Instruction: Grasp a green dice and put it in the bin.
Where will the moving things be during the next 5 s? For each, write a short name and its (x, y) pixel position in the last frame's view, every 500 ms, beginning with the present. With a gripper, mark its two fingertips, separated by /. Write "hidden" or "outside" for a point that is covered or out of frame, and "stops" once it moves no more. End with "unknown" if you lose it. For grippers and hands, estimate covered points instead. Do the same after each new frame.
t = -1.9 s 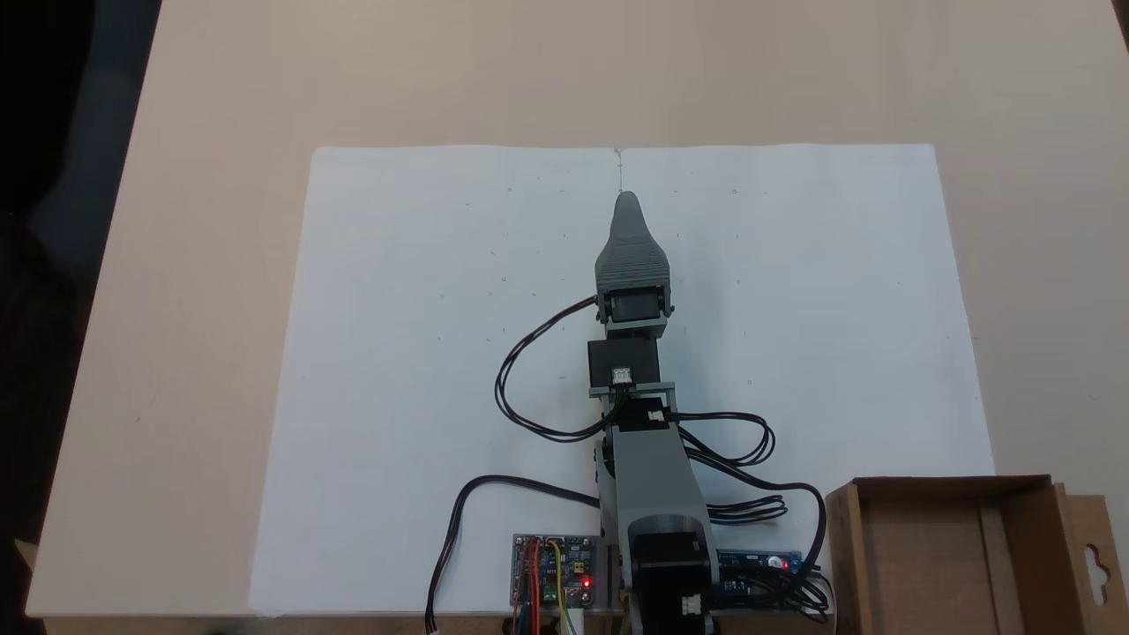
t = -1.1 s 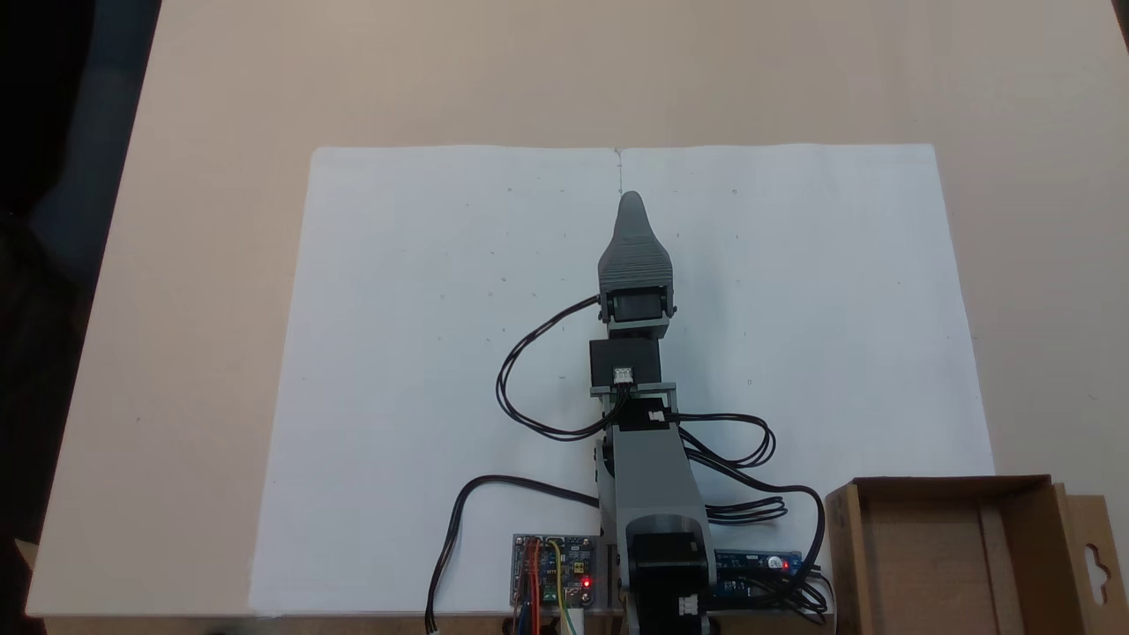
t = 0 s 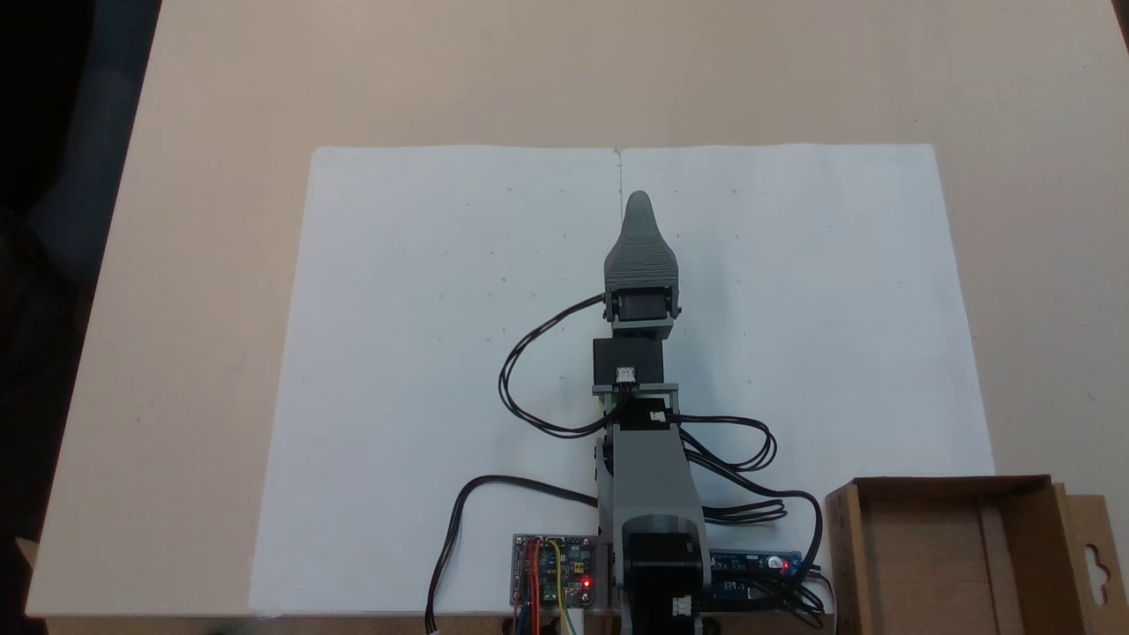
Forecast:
gray robot gripper: (639, 192)/(639, 205) (643, 192)/(643, 205) (642, 194)/(642, 206) (640, 129)/(640, 148) (624, 233)/(628, 303) (628, 296)/(632, 377) (634, 317)/(636, 395) (632, 335)/(635, 409) (623, 345)/(630, 408) (618, 355)/(626, 404) (619, 360)/(626, 399)

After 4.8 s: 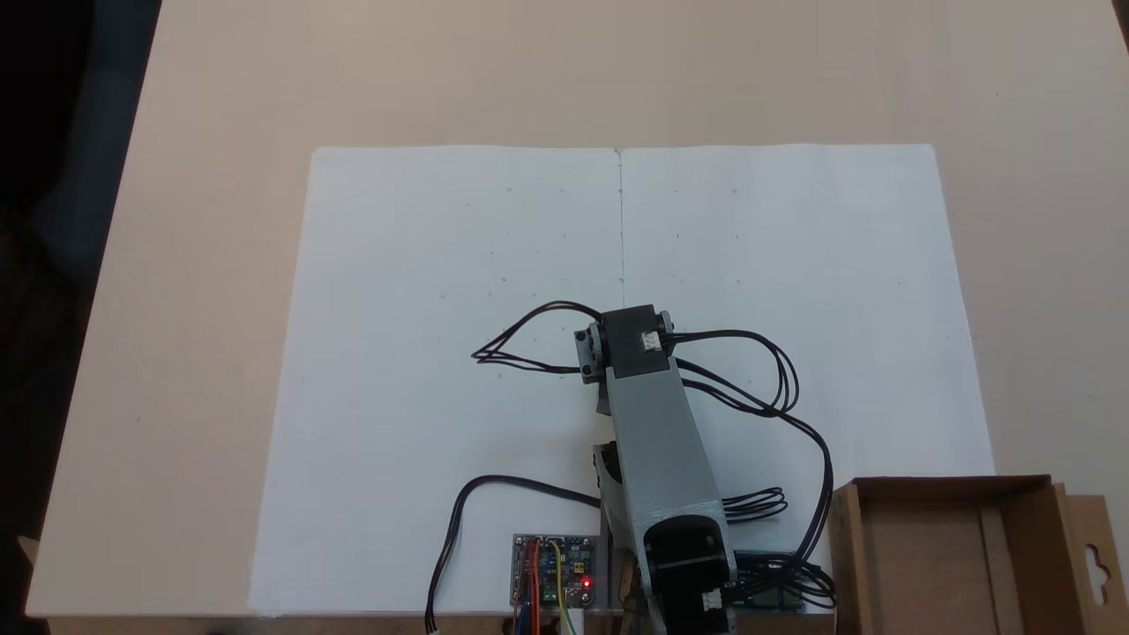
gray robot gripper: (619, 360)/(626, 399) (618, 361)/(625, 400) (618, 363)/(625, 402) (616, 365)/(624, 405) (616, 367)/(624, 407) (615, 366)/(623, 406) (617, 363)/(625, 404) (618, 361)/(626, 402) (616, 360)/(624, 400) (657, 311)/(657, 351) (698, 263)/(689, 302)

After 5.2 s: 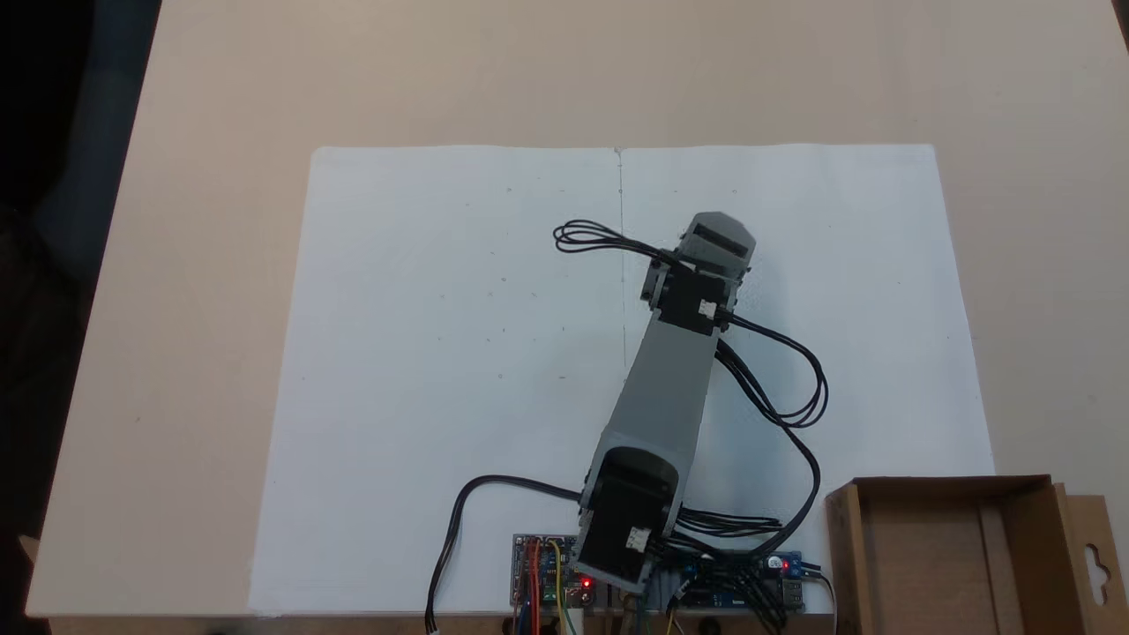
green dice: hidden hidden hidden (1004, 568) (991, 600) stops
gray robot gripper: (714, 243)/(702, 282) (995, 443)/(958, 448) (1026, 527)/(984, 522) (1049, 551)/(974, 541) (1064, 492)/(992, 490) (988, 255)/(964, 276) (773, 106)/(767, 125) (660, 176)/(659, 193) (637, 238)/(637, 252) (641, 210)/(641, 222) (644, 196)/(644, 208)

